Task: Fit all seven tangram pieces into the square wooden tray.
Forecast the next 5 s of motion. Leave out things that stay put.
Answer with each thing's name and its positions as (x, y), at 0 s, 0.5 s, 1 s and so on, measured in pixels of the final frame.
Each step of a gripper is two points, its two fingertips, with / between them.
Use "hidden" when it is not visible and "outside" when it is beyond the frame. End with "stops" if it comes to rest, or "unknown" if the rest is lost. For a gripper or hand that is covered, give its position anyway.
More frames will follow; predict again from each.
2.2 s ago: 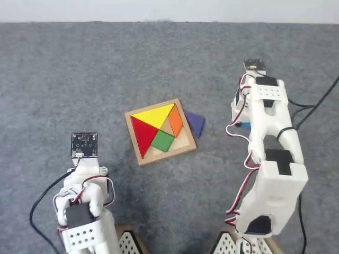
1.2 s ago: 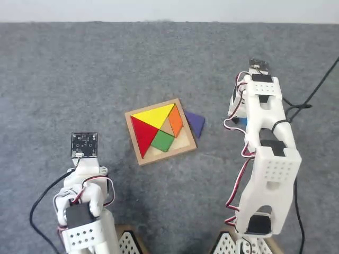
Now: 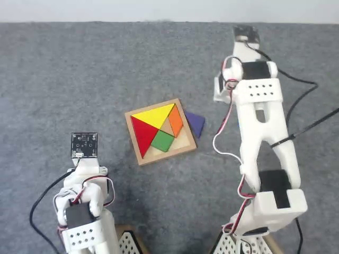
small blue triangle: hidden (246, 123) (245, 123) (242, 126) (240, 129) (238, 130) (233, 134) (231, 134) (231, 134) (231, 133) (231, 131)
right gripper: (227, 104)/(245, 104) (234, 116)/(252, 118) (235, 119)/(251, 121) (235, 122)/(248, 123) (230, 127)/(247, 127) (230, 127)/(248, 126) (234, 119)/(245, 121) (229, 132)/(241, 129) (224, 146)/(237, 138) (225, 140)/(238, 135) (225, 134)/(238, 131)

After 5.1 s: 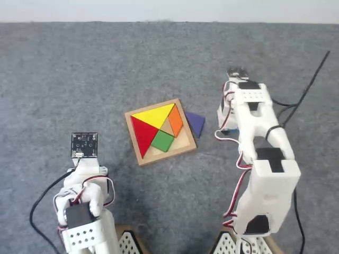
small blue triangle: (231, 131) (239, 131) (238, 131) (232, 139) (232, 139) (232, 140) (225, 166) (221, 183) stops
right gripper: (226, 133)/(238, 131) (234, 132)/(247, 130) (227, 130)/(243, 129) (228, 129)/(235, 129) (223, 137)/(234, 134) (221, 141)/(237, 137) (224, 137)/(236, 134) (224, 161)/(232, 154) (222, 185)/(227, 171) (221, 192)/(224, 175) (218, 190)/(222, 175)

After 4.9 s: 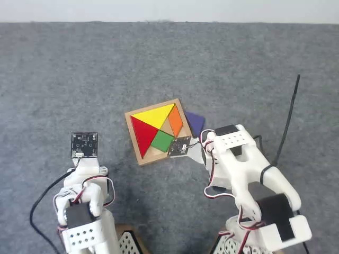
small blue triangle: (221, 183) (221, 185) hidden hidden (150, 122) (150, 122) hidden hidden hidden (169, 148) (169, 151)
right gripper: (220, 190)/(223, 175) (212, 190)/(219, 177) (194, 149)/(204, 143) (181, 139)/(192, 135) (167, 129)/(180, 128) (158, 127)/(171, 121) (148, 132)/(159, 125) (154, 138)/(165, 131) (166, 143)/(176, 137) (177, 147)/(187, 143) (170, 149)/(180, 144)

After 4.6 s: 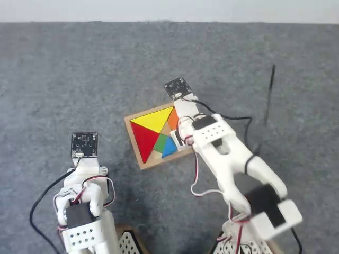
small blue triangle: (169, 148) (169, 152) (168, 154) (164, 152) (164, 152) (164, 152) (163, 153) (163, 153) (163, 153) (162, 153) (159, 154)
right gripper: (180, 148)/(189, 144) (169, 150)/(178, 145) (165, 155)/(174, 149) (175, 166)/(183, 159) (179, 173)/(186, 166) (176, 169)/(183, 163) (175, 162)/(181, 157) (177, 160)/(184, 155) (177, 161)/(183, 155) (174, 160)/(180, 154) (170, 158)/(176, 153)

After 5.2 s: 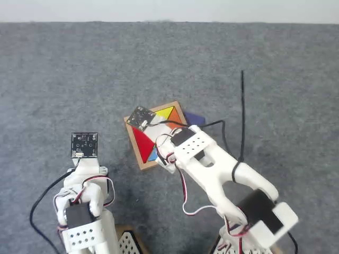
purple triangle: (196, 122) (196, 122) (196, 122) (196, 122) (197, 124) (198, 125) (199, 126) (201, 126) (205, 122) (207, 121) (208, 120)
right gripper: (167, 161)/(173, 156) (161, 160)/(167, 155) (163, 157)/(169, 152) (160, 159)/(166, 154) (181, 138)/(189, 132) (194, 126)/(205, 118) (194, 131)/(207, 121) (195, 129)/(209, 119) (200, 128)/(213, 121) (200, 130)/(214, 124) (197, 117)/(212, 108)

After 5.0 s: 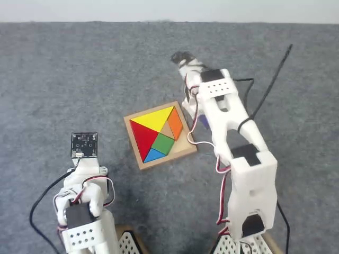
purple triangle: (208, 120) (212, 122) (215, 125) (201, 128) (187, 131) (177, 137) (177, 140) (176, 140) (176, 138) (174, 132) (174, 129)
right gripper: (197, 117)/(212, 108) (206, 122)/(218, 113) (207, 124)/(220, 117) (193, 128)/(206, 121) (179, 131)/(192, 125) (164, 137)/(178, 131) (171, 139)/(184, 132) (185, 156)/(194, 148) (187, 156)/(194, 149) (186, 148)/(192, 143) (185, 145)/(191, 139)

